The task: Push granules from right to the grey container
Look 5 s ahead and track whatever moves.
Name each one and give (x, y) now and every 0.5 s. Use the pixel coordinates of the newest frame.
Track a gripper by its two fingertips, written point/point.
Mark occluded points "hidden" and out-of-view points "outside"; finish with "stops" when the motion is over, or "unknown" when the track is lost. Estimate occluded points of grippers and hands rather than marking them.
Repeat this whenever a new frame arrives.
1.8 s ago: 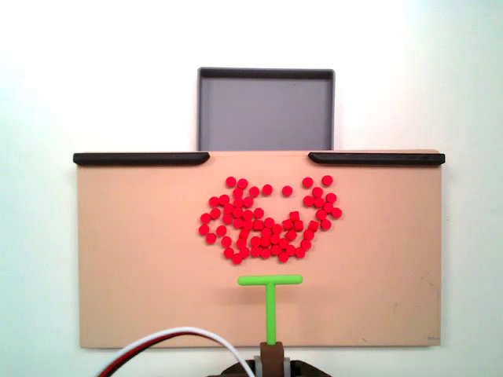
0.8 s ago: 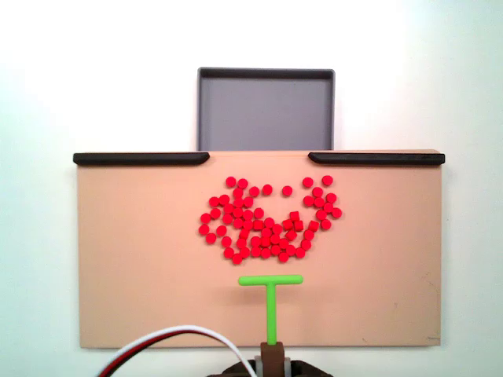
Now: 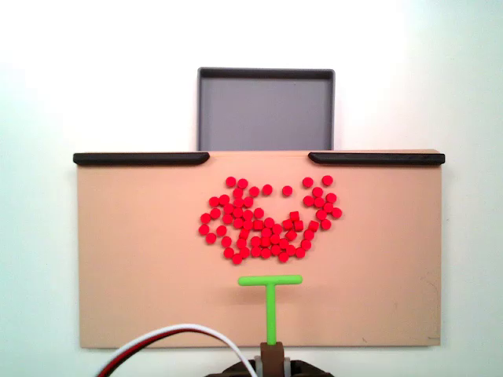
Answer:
green T-shaped pusher with brown handle: (271, 323) (272, 323) (322, 322) (359, 311) (378, 295) (387, 284) (395, 281) (401, 264) (405, 254) (394, 245) (389, 238)
black robot gripper: (258, 357)/(288, 359) (260, 358)/(290, 358) (318, 361)/(347, 354) (364, 351)/(390, 338) (394, 330)/(415, 312) (411, 316)/(426, 292) (422, 309)/(433, 283) (429, 290)/(440, 266) (432, 280)/(443, 255) (421, 270)/(432, 246) (417, 262)/(428, 238)

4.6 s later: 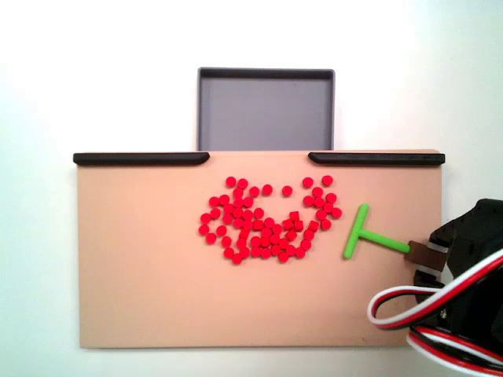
green T-shaped pusher with brown handle: (391, 243) (389, 237) (387, 229) (380, 224) (378, 221) (375, 215) (371, 212) (365, 209) (361, 208) (356, 206) (353, 204)
black robot gripper: (418, 268)/(429, 243) (417, 261)/(428, 237) (414, 252)/(425, 229) (408, 247)/(418, 223) (405, 243)/(415, 220) (403, 236)/(413, 213) (398, 232)/(408, 210) (393, 230)/(402, 207) (389, 227)/(397, 205) (384, 225)/(393, 202) (381, 224)/(389, 201)

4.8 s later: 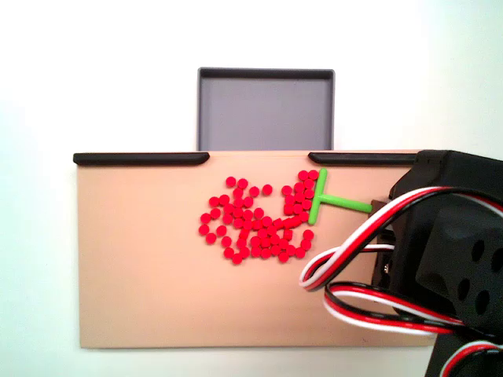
green T-shaped pusher with brown handle: (354, 205) (352, 203) (349, 202) (345, 202) (341, 201) (336, 199) (334, 198) (332, 197) (328, 197) (326, 199) (346, 202)
black robot gripper: (382, 224)/(390, 201) (379, 224)/(388, 201) (376, 225)/(386, 202) (371, 225)/(381, 203) (366, 224)/(377, 202) (360, 223)/(371, 201) (356, 224)/(368, 202) (353, 223)/(365, 201) (349, 223)/(362, 201) (347, 225)/(360, 203) (370, 232)/(384, 207)

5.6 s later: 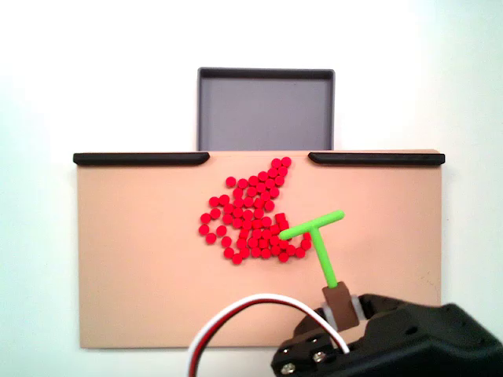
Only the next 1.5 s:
green T-shaped pusher with brown handle: (326, 266) (273, 304) (257, 302) (256, 302)
black robot gripper: (326, 306)/(355, 297) (255, 335)/(286, 341) (241, 334)/(272, 335) (241, 334)/(272, 335)

